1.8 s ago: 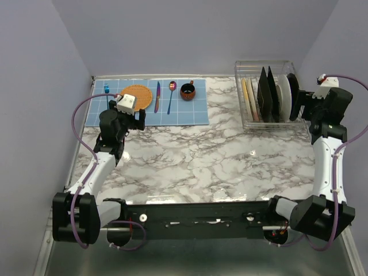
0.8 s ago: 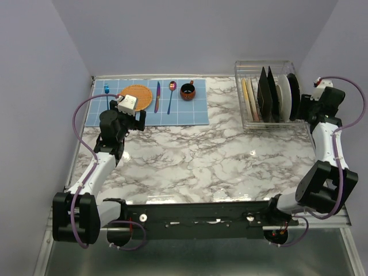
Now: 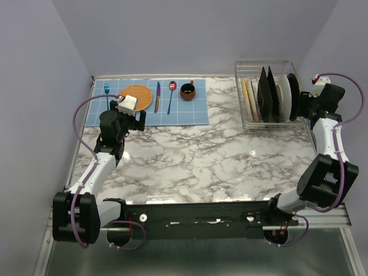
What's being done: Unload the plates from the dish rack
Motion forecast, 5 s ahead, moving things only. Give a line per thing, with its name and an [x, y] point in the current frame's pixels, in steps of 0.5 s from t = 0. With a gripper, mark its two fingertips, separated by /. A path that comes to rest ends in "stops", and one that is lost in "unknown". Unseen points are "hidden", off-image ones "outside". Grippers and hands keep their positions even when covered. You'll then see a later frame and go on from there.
beige plate with dark striped rim: [293, 97] [294, 97] [293, 97] [294, 95] [294, 97] [295, 97] [304, 89] [317, 79] [308, 78] [290, 87] [270, 97]
robot's left gripper: [126, 107]/[144, 114] [126, 108]/[144, 114] [126, 108]/[145, 114] [126, 109]/[145, 115] [126, 109]/[145, 115] [126, 109]/[144, 115] [126, 109]/[144, 115] [127, 110]/[145, 116] [127, 108]/[145, 114] [128, 102]/[145, 107] [141, 93]/[156, 103]
robot's right gripper: [299, 110]/[310, 111] [296, 109]/[305, 109] [292, 110]/[297, 110] [292, 107]/[292, 107] [293, 107]/[293, 107] [296, 109]/[296, 109] [300, 99]/[300, 99] [315, 86]/[315, 86] [307, 91]/[307, 91] [285, 104]/[285, 104] [274, 118]/[274, 118]

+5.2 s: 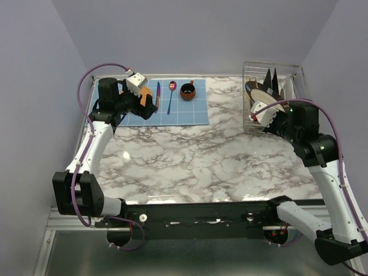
beige plate with dark striped rim: [267, 99] [273, 97] [255, 106] [236, 119] [218, 131] [208, 140] [206, 142] [203, 141] stops
robot's left gripper: [142, 97]/[157, 107] [143, 98]/[157, 108] [141, 98]/[156, 106] [140, 97]/[155, 105] [135, 95]/[150, 102] [131, 94]/[146, 101] [141, 102]/[153, 110] [157, 119]/[159, 126] [168, 129]/[172, 133] [175, 122]/[180, 126] [181, 126]/[185, 130]
robot's right gripper: [276, 117]/[276, 117] [283, 116]/[283, 116] [264, 122]/[264, 122] [240, 132]/[240, 132] [228, 147]/[228, 147] [221, 147]/[221, 147] [220, 152]/[220, 152] [218, 150]/[218, 150] stops

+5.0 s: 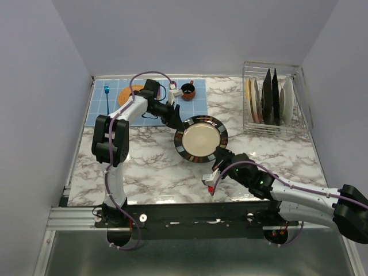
robot's left gripper: [181, 126]/[185, 130] [186, 130]/[188, 132] [185, 131]/[186, 132] [183, 127]/[184, 129] [184, 121]/[185, 123] [186, 117]/[187, 118] [187, 122]/[187, 122] [188, 123]/[189, 124] [189, 125]/[189, 125] stops

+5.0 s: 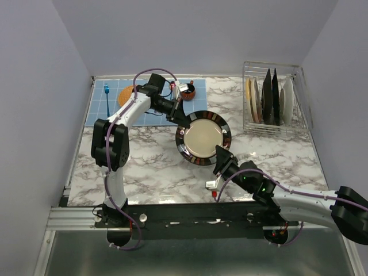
beige plate with dark striped rim: [204, 138] [199, 139] [180, 137] [164, 139] [147, 145] [143, 149] [150, 154] stops
robot's left gripper: [191, 127]/[191, 127] [187, 127]/[187, 127] [167, 125]/[167, 125] [148, 130]/[148, 130] [134, 136]/[134, 136] [130, 140]/[130, 140] [137, 146]/[137, 146] [141, 146]/[141, 146] [141, 146]/[141, 146] [139, 145]/[140, 145] [138, 146]/[140, 145]

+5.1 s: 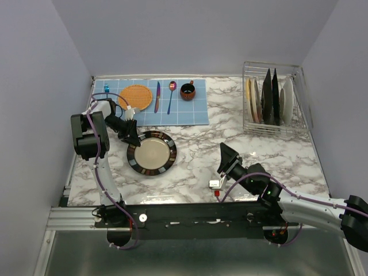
robot's left gripper: [137, 146]/[139, 145] [136, 145]/[139, 145] [132, 144]/[138, 144] [129, 142]/[135, 142] [126, 133]/[133, 135] [128, 116]/[136, 119] [130, 108]/[140, 111] [129, 106]/[142, 109] [130, 109]/[141, 113] stops
robot's right gripper: [222, 148]/[220, 144] [222, 148]/[220, 144] [223, 147]/[221, 143] [222, 146]/[221, 142] [221, 140]/[221, 134] [221, 110]/[226, 102] [259, 75]/[269, 68] [277, 91]/[286, 88] [280, 98]/[290, 97] [290, 103]/[299, 103] [287, 108]/[297, 107]

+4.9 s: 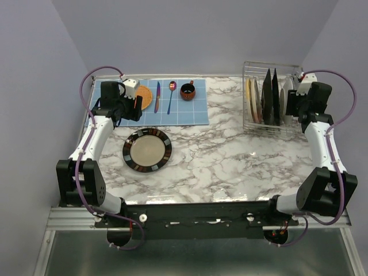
red and teal plate with white back: [288, 101] [288, 101] [287, 101] [286, 100] [287, 100] [290, 95] [289, 93] [289, 89] [281, 87] [253, 101] [224, 117]
robot's left gripper: [130, 110]/[142, 113] [130, 110]/[142, 114] [131, 110]/[142, 114] [131, 110]/[142, 114] [131, 110]/[143, 114] [132, 111]/[143, 115] [133, 112]/[144, 116] [134, 111]/[145, 115] [138, 106]/[148, 109] [146, 103]/[154, 107] [153, 106]/[159, 110]
robot's right gripper: [288, 107]/[298, 107] [284, 110]/[293, 109] [285, 106]/[289, 106] [284, 106]/[285, 106] [286, 103]/[287, 103] [297, 91]/[298, 91] [298, 88]/[299, 88] [283, 98]/[283, 97] [278, 95]/[278, 95] [248, 117]/[248, 116] [224, 136]/[224, 135]

